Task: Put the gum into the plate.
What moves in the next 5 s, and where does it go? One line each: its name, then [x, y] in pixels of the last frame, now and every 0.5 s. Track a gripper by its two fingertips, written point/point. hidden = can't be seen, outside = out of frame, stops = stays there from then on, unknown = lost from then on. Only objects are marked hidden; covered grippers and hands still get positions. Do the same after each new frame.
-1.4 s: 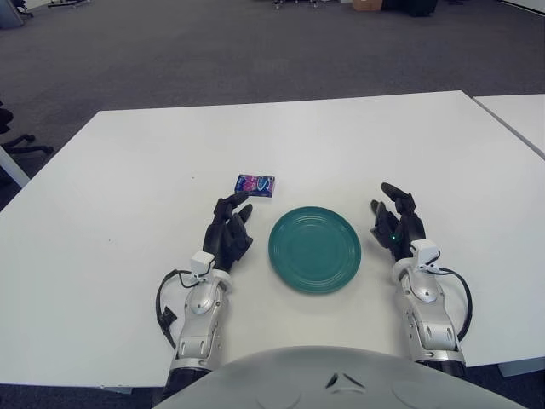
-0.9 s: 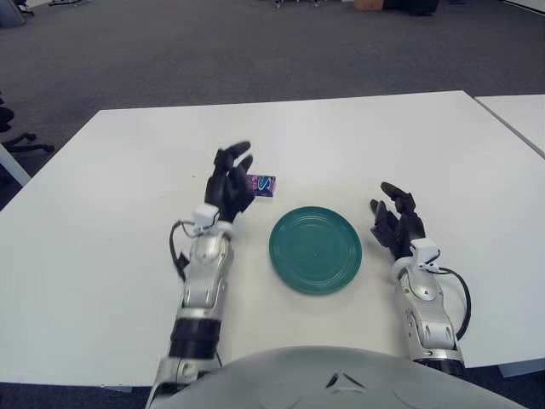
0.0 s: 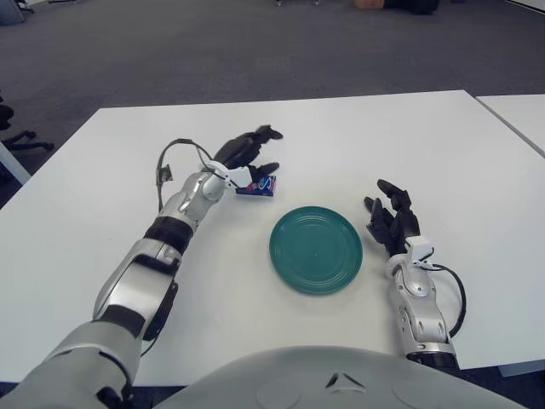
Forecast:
blue and pink gum pack: [255, 186] [255, 186] [254, 186] [252, 187] [250, 188] [246, 188] [239, 189] [230, 187] [215, 161] [231, 159] [255, 165]
left gripper: [278, 165]/[282, 136] [272, 180]/[278, 151] [265, 193]/[273, 165] [260, 201]/[265, 174] [256, 206]/[260, 178] [251, 204]/[257, 178] [241, 201]/[254, 181] [233, 200]/[248, 180] [226, 174]/[239, 159] [242, 173]/[257, 161] [264, 180]/[281, 171]

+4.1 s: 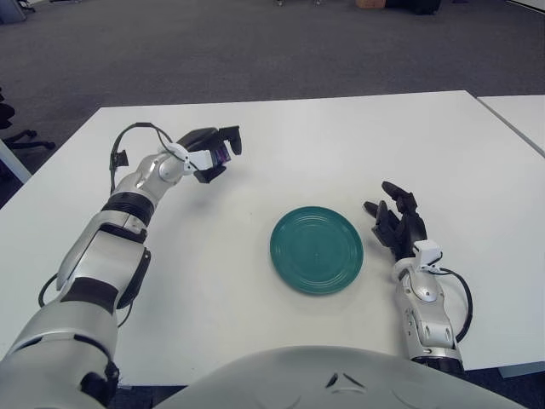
blue and pink gum pack: [211, 155] [236, 160] [260, 166] [284, 171] [294, 196] [303, 221] [313, 245] [321, 244] [317, 240] [313, 238] [313, 238]
left gripper: [225, 168]/[238, 153] [247, 174]/[262, 163] [269, 181]/[286, 173] [290, 187]/[310, 182] [299, 215]/[322, 204] [307, 243]/[334, 225] [316, 270]/[347, 246] [310, 276]/[360, 232] [311, 241]/[346, 184] [299, 212]/[310, 158] [276, 203]/[273, 160]

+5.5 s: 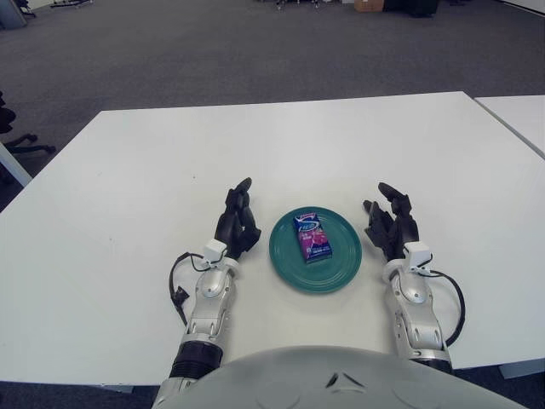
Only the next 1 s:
left gripper: [247, 208]/[250, 178] [239, 212]/[250, 189] [235, 216]/[244, 195]

